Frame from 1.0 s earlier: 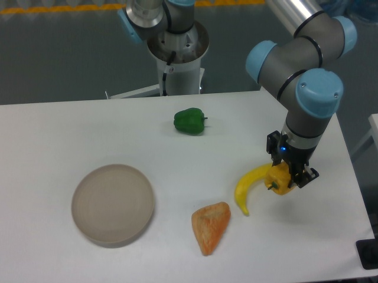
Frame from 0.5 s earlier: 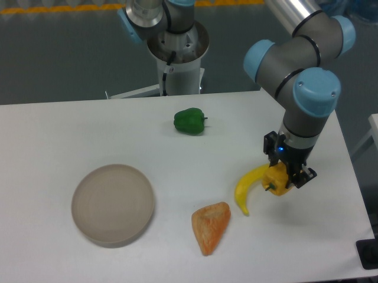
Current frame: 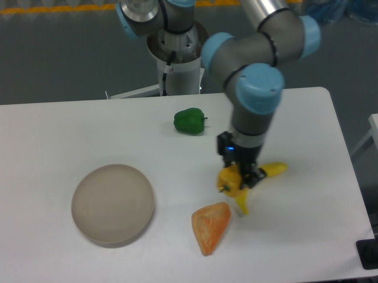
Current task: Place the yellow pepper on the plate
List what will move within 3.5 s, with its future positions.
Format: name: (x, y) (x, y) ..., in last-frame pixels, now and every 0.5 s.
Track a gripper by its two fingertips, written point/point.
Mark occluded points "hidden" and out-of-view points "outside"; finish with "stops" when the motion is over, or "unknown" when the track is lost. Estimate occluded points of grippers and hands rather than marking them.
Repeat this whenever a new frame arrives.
yellow pepper: (232, 180) (177, 180) (150, 180) (122, 188) (114, 200) stops
gripper: (236, 182)/(230, 175) (178, 181)/(173, 174) (151, 180)/(146, 173) (119, 188)/(115, 181) (117, 205)/(103, 178) (137, 214)/(119, 188) (251, 209)/(225, 185) (285, 193)/(263, 168)

